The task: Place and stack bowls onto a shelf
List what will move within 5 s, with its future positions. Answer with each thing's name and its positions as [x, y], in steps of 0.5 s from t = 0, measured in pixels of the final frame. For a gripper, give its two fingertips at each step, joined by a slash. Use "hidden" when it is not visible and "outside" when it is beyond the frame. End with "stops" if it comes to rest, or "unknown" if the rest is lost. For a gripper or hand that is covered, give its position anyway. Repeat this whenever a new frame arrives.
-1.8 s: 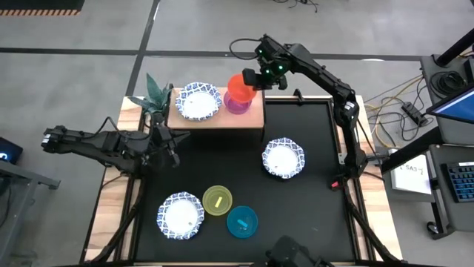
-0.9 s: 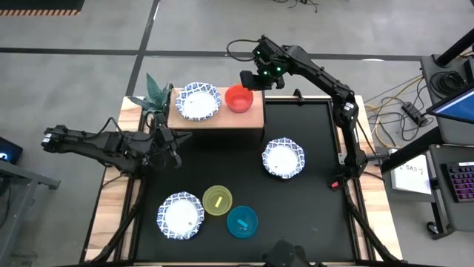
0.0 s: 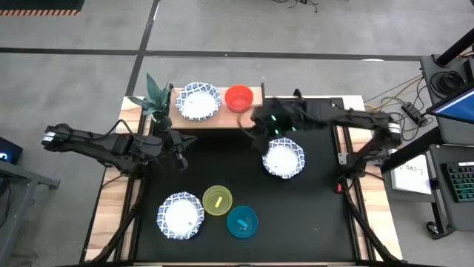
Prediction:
left gripper: [198, 137]/[197, 139] [201, 136]/[201, 138] [216, 151]/[215, 152] [222, 163]/[221, 165] [216, 197]/[208, 200] [226, 210]/[217, 211] [237, 223]/[225, 222] [241, 229]/[229, 228] [243, 232]/[230, 231] [244, 232]/[231, 232] [239, 229]/[236, 229]
right gripper: [253, 143]/[259, 151] [252, 157]/[253, 164] [270, 174]/[273, 179] [274, 179]/[278, 182] [276, 179]/[281, 182] [281, 179]/[286, 182] [287, 179]/[291, 182] stops

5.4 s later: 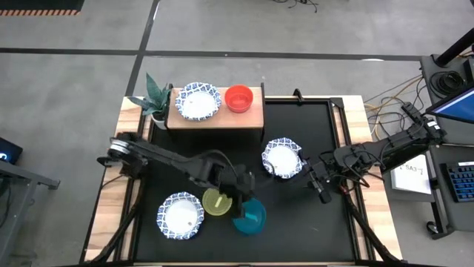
blue translucent bowl: [250, 217] [248, 147] [236, 96] [239, 92] [239, 92] [238, 93] [238, 93] stops
left gripper: [239, 217]/[236, 217] [236, 148]/[233, 149] [227, 99]/[224, 100] [232, 94]/[230, 95] [233, 94]/[231, 95] [232, 93]/[230, 94] [234, 93]/[226, 98] [235, 95]/[226, 101] [235, 98]/[226, 104] [236, 101]/[227, 107] [234, 141]/[224, 146]

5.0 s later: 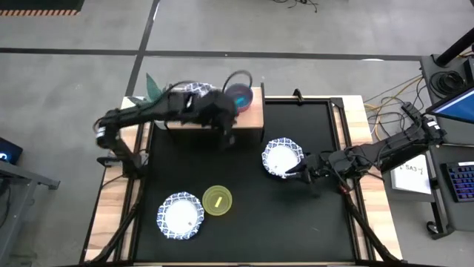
blue-and-white patterned paper bowl: [283, 158] [283, 158] [283, 158] [283, 158] [274, 155] [259, 149] [244, 144] [220, 115] [205, 99] stops
left gripper: [234, 141]/[224, 146] [227, 156]/[225, 159] [218, 149]/[217, 151] [209, 142]/[208, 144] [202, 137]/[202, 139] [196, 135]/[196, 136] [190, 132]/[190, 133] [181, 128]/[180, 130] [176, 125]/[175, 128] stops
right gripper: [284, 172]/[286, 178] [277, 172]/[278, 177] [278, 171]/[280, 177] [279, 170]/[281, 177] [275, 167]/[276, 173] [267, 162]/[268, 166] [259, 157]/[260, 160] [237, 126]/[237, 129] [221, 108]/[222, 111] stops

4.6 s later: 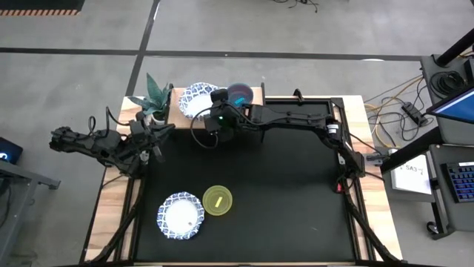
left gripper: [176, 125]/[175, 128] [176, 125]/[175, 128] [176, 125]/[175, 128] [176, 125]/[175, 128] [176, 125]/[175, 128] [176, 125]/[175, 128] [176, 125]/[175, 128] [176, 125]/[175, 128] [180, 130]/[180, 132] [188, 137]/[188, 139] [204, 151]/[204, 154]
right gripper: [217, 109]/[218, 112] [219, 106]/[220, 109] [218, 111]/[219, 113] [218, 107]/[219, 110] [219, 105]/[220, 108] [218, 102]/[219, 108] [216, 100]/[216, 109] [211, 99]/[211, 111] [220, 113]/[220, 123] [240, 136]/[241, 144] [261, 159]/[264, 165]

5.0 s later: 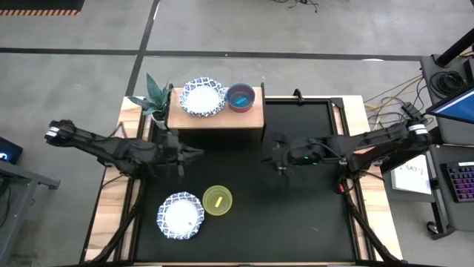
yellow-green translucent bowl: [217, 200] [217, 200] [217, 200] [217, 200] [228, 198] [245, 150] [240, 95] stops
left gripper: [204, 151]/[204, 154] [210, 182]/[203, 186] [216, 204]/[203, 207] [218, 207]/[205, 209] [223, 203]/[218, 204] [234, 153]/[232, 154] [231, 99]/[229, 101] [233, 95]/[231, 96] [233, 93]/[231, 95] [234, 93]/[231, 96] [238, 92]/[228, 98]
right gripper: [261, 159]/[264, 165] [275, 160]/[278, 164] [282, 161]/[285, 164] stops

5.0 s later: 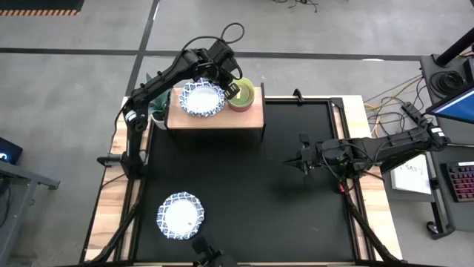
left gripper: [238, 92]/[228, 99] [238, 94]/[229, 101] [240, 112]/[228, 118] [235, 147]/[226, 151] [228, 188]/[222, 191] [215, 212]/[209, 215] [201, 216]/[192, 219] [200, 223]/[191, 226] [200, 229]/[190, 231] stops

